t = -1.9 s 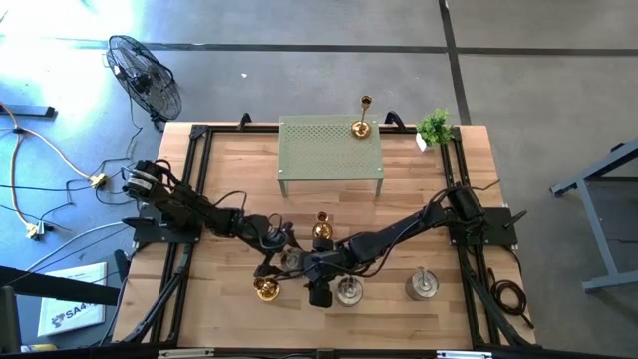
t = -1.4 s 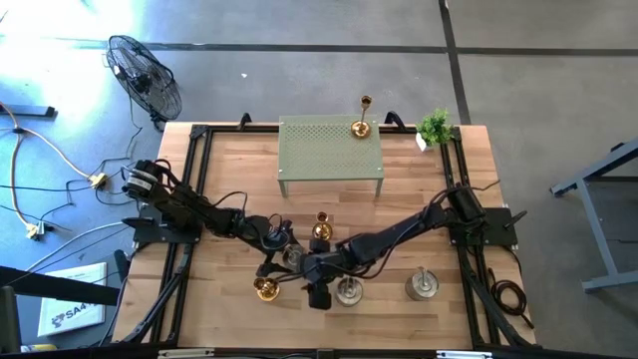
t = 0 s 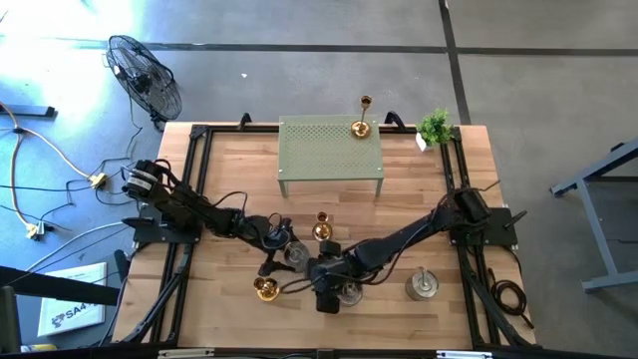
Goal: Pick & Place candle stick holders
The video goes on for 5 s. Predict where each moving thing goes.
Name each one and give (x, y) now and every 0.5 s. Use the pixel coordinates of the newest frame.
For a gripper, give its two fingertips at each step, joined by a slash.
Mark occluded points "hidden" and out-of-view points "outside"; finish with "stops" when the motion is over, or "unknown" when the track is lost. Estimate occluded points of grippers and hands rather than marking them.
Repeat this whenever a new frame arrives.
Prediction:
clear glass candle holder: (297, 256) (295, 254) (292, 252) (286, 245) (287, 230) (284, 195) (282, 129) (294, 107) (301, 107) (296, 110) (295, 115)
robot's left gripper: (303, 248)/(295, 270) (303, 247)/(295, 269) (300, 244)/(291, 267) (292, 238)/(283, 262) (294, 217)/(288, 245) (288, 177)/(289, 209) (279, 110)/(292, 134) (293, 94)/(305, 110) (297, 100)/(309, 115) (291, 102)/(303, 114) (292, 109)/(303, 122)
robot's right gripper: (312, 289)/(313, 274) (318, 297)/(319, 279) (327, 309)/(327, 290) (331, 315)/(332, 295) (331, 316)/(332, 297) (333, 316)/(334, 295) (338, 310)/(337, 288) (336, 294)/(339, 274) (341, 270)/(348, 252) (344, 265)/(351, 248) (344, 259)/(351, 242)

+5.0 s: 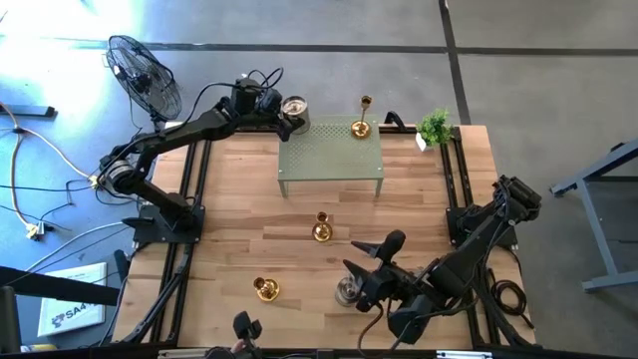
clear glass candle holder: (295, 115) (294, 120) (295, 123) (297, 126) stops
robot's left gripper: (292, 109)/(303, 122) (291, 115)/(302, 128) (295, 121)/(304, 136) (296, 121)/(304, 136) (297, 123)/(304, 138) (297, 124)/(304, 139) (298, 121)/(305, 137) (291, 105)/(299, 125) (275, 130)/(274, 156) (265, 196)/(254, 225) (253, 245)/(241, 276)
robot's right gripper: (344, 259)/(351, 242) (344, 259)/(351, 242) (344, 260)/(351, 243) (344, 261)/(350, 244) (344, 261)/(350, 244) (344, 261)/(350, 244) (344, 261)/(350, 244) (344, 261)/(350, 244) (344, 263)/(350, 245) (342, 271)/(347, 253) (344, 288)/(349, 268)

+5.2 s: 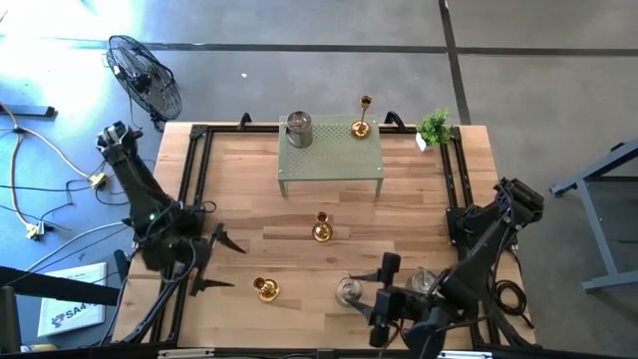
gold candlestick holder: (266, 288) (266, 288) (266, 288) (266, 288) (266, 288) (266, 288) (266, 288) (266, 288) (269, 283) (273, 283) (279, 286)
robot's left gripper: (246, 253)/(236, 284) (249, 254)/(245, 284) (253, 267)/(246, 296) (255, 271)/(248, 300) (271, 269)/(264, 297) (276, 264)/(270, 292) (275, 269)/(267, 297) (276, 268)/(269, 296) (278, 273)/(274, 285) (278, 280)/(277, 282) (285, 290)/(285, 290)
robot's right gripper: (346, 299)/(350, 278) (346, 307)/(349, 286) (345, 308)/(349, 287) (345, 307)/(349, 286) (345, 308)/(348, 287) (344, 313)/(346, 292) (342, 315)/(344, 294) (342, 315)/(344, 294) (342, 315)/(344, 294) (342, 316)/(344, 295) (336, 320)/(337, 299)

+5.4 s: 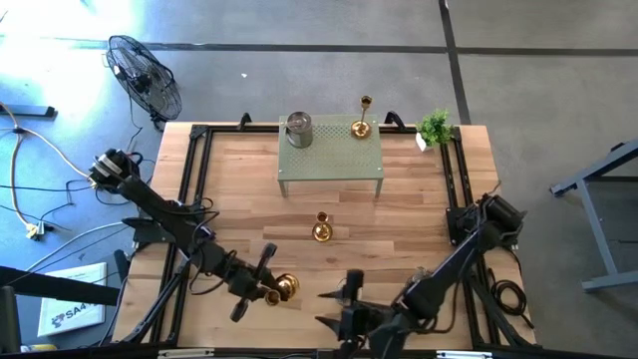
gold candlestick holder: (283, 288) (282, 296) (288, 298) (288, 298) (288, 298) (288, 295) (289, 295) (289, 295) (290, 296) stops
robot's left gripper: (289, 300)/(289, 300) (281, 312)/(281, 313) (290, 310)/(289, 311) stops
robot's right gripper: (316, 317)/(318, 297) (301, 311)/(301, 291) (293, 311)/(291, 291) (290, 308)/(288, 288) (287, 303)/(285, 285) (286, 295)/(286, 293) (287, 295)/(287, 294) (287, 295)/(287, 295) (290, 299)/(290, 299) (296, 304)/(296, 304) (296, 305)/(296, 304)

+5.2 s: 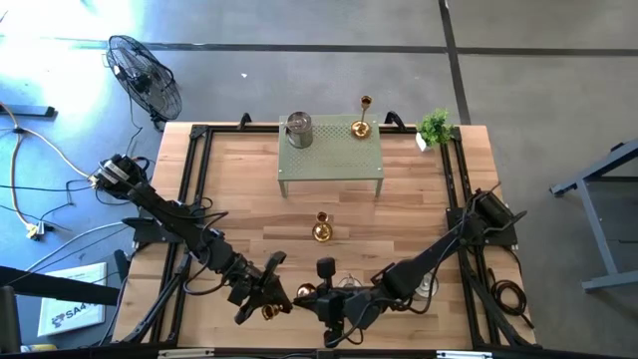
gold candlestick holder: (293, 300) (303, 303) (313, 306) (328, 295) (349, 263) (371, 232) (392, 203) (412, 179) (426, 163) (407, 181) (384, 189)
robot's left gripper: (292, 310)/(291, 312) (294, 307)/(285, 320) (295, 307)/(283, 323) (296, 306)/(282, 323) (307, 284)/(297, 303) (322, 233)/(320, 252) (315, 226)/(312, 246) (285, 171)/(287, 190) (295, 164)/(296, 181) (303, 160)/(304, 176) (306, 161)/(306, 177)
robot's right gripper: (297, 305)/(297, 305) (297, 306)/(297, 306) (304, 307)/(304, 307) (335, 303)/(335, 303) (349, 283)/(349, 283) (361, 248)/(361, 248) (398, 194)/(398, 194) (408, 168)/(408, 168) (428, 160)/(428, 160) (404, 192)/(404, 192) (382, 181)/(382, 181)

